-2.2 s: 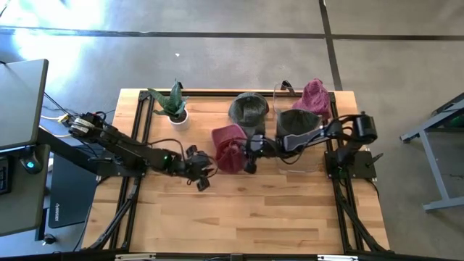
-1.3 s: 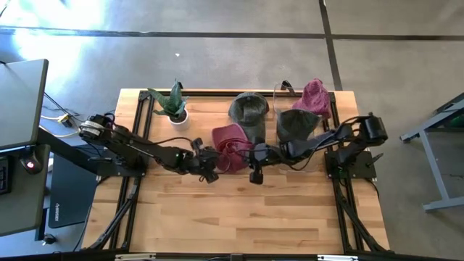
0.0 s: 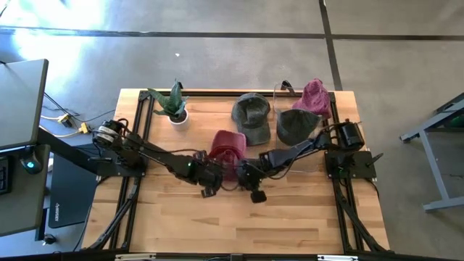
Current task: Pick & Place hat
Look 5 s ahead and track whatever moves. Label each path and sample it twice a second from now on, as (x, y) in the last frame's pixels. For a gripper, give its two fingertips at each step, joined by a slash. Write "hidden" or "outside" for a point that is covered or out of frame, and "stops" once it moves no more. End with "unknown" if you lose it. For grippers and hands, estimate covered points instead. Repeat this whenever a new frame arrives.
maroon baseball cap: (227, 155) (227, 155) (227, 154) (227, 154) (227, 156) (228, 157) (231, 163) (232, 166) stops
robot's left gripper: (212, 170)/(213, 175) (220, 166)/(221, 171) (220, 163)/(221, 168) (217, 164)/(219, 169) (211, 168)/(212, 172) (222, 166)/(224, 171) (226, 173)/(227, 178) (236, 170)/(238, 175) (241, 170)/(242, 175) (222, 163)/(224, 169) (201, 166)/(203, 171)
robot's right gripper: (242, 190)/(242, 189) (247, 165)/(247, 163) (246, 171)/(248, 161) (244, 161)/(244, 161) (246, 164)/(246, 164) (246, 166)/(246, 165) (248, 177)/(248, 177) (248, 178)/(248, 178) (253, 181)/(253, 176) (257, 165)/(259, 158) (255, 167)/(257, 159)

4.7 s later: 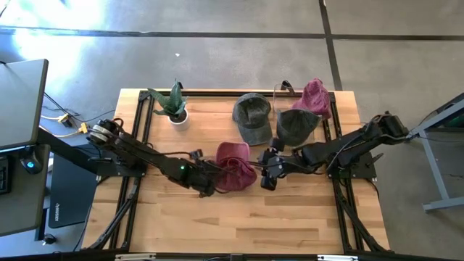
maroon baseball cap: (235, 167) (233, 167) (234, 166) (236, 164) (235, 166) (232, 174) (231, 176) (227, 176) (224, 176) (225, 167) (225, 170)
robot's left gripper: (211, 166)/(212, 171) (204, 170)/(206, 175) (218, 173)/(221, 184) (218, 167)/(222, 176) (218, 168)/(219, 170) (221, 179)/(222, 180) (220, 186)/(220, 190) (208, 177)/(211, 185) (195, 175)/(199, 183) (210, 178)/(212, 187) (210, 176)/(212, 184)
robot's right gripper: (256, 167)/(258, 159) (255, 167)/(257, 159) (253, 167)/(255, 159) (253, 167)/(255, 159) (249, 175)/(250, 166) (232, 178)/(231, 174) (222, 171)/(222, 170) (231, 169)/(231, 168) (227, 184)/(227, 184) (225, 177)/(225, 177) (232, 179)/(232, 178)

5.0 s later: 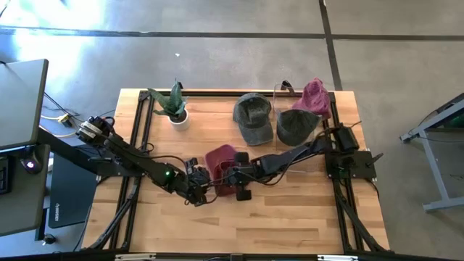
maroon baseball cap: (225, 170) (225, 170) (225, 170) (225, 170) (227, 170) (228, 170) (229, 167) (231, 164) (232, 161) stops
robot's left gripper: (210, 176)/(212, 184) (209, 176)/(211, 185) (209, 180)/(210, 189) (212, 186)/(212, 196) (214, 198)/(211, 207) (216, 204)/(211, 211) (225, 191)/(220, 197) (226, 183)/(222, 187) (224, 173)/(224, 173) stops
robot's right gripper: (232, 179)/(232, 178) (227, 184)/(227, 184) (232, 177)/(232, 177) (234, 175)/(234, 175) (238, 175)/(238, 175) (256, 171)/(256, 170) (264, 180)/(264, 180) (262, 181)/(262, 181) (252, 186)/(252, 184) (247, 185)/(245, 174) (233, 179)/(233, 169)

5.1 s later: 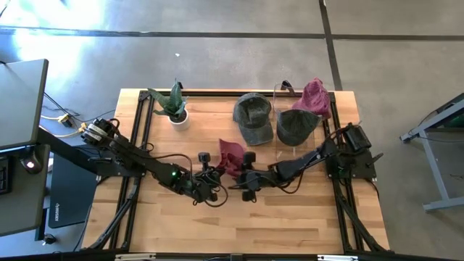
maroon baseball cap: (233, 159) (229, 164) (241, 156) (288, 86) (294, 89) (306, 95) (311, 100) stops
robot's left gripper: (226, 170)/(226, 170) (215, 165)/(215, 171) (192, 152)/(195, 159) (214, 167)/(215, 175) (215, 169)/(216, 177) stops
robot's right gripper: (233, 178)/(233, 171) (233, 187)/(232, 185) (243, 162)/(243, 161) (286, 82)/(287, 82) (296, 73)/(296, 73) (307, 75)/(308, 75) (308, 83)/(308, 82) (304, 88)/(305, 86) (316, 91)/(318, 89) (314, 91)/(320, 87) (299, 77)/(303, 76)

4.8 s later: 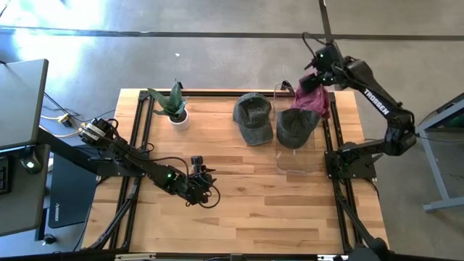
dark grey baseball cap: (253, 118) (253, 118) (253, 118) (253, 118) (253, 118) (253, 118) (250, 116) (247, 113) (231, 148) (218, 158) (217, 159)
robot's left gripper: (215, 171)/(217, 178) (216, 171)/(217, 179) (216, 171)/(217, 179) (221, 161)/(224, 169) (245, 114)/(249, 125) (241, 103)/(248, 111) (246, 108)/(247, 109) (245, 115)/(245, 115) (228, 164)/(228, 164) (203, 169)/(206, 176) (230, 169)/(232, 175)
robot's right gripper: (312, 81)/(320, 77) (300, 82)/(301, 82) (311, 77)/(311, 77) (270, 137)/(270, 137) (272, 189)/(272, 188) (271, 192)/(271, 192) stops

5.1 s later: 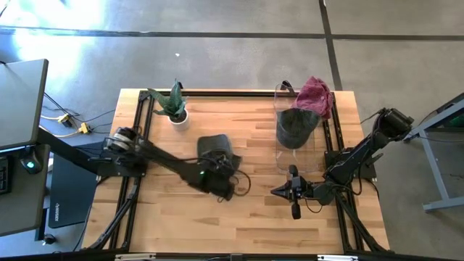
dark grey baseball cap: (217, 159) (217, 159) (217, 159) (214, 159) (207, 160) (200, 161) (194, 162) (184, 159) (175, 155) (171, 153) (170, 152)
robot's left gripper: (226, 163)/(228, 168) (209, 159)/(209, 159) (203, 160)/(205, 163) (203, 159)/(207, 167) (218, 175)/(219, 176) (199, 169)/(199, 169) (181, 163)/(181, 163) (159, 154)/(164, 159) (189, 165)/(191, 167) (171, 160)/(171, 161) (171, 159)/(171, 159)

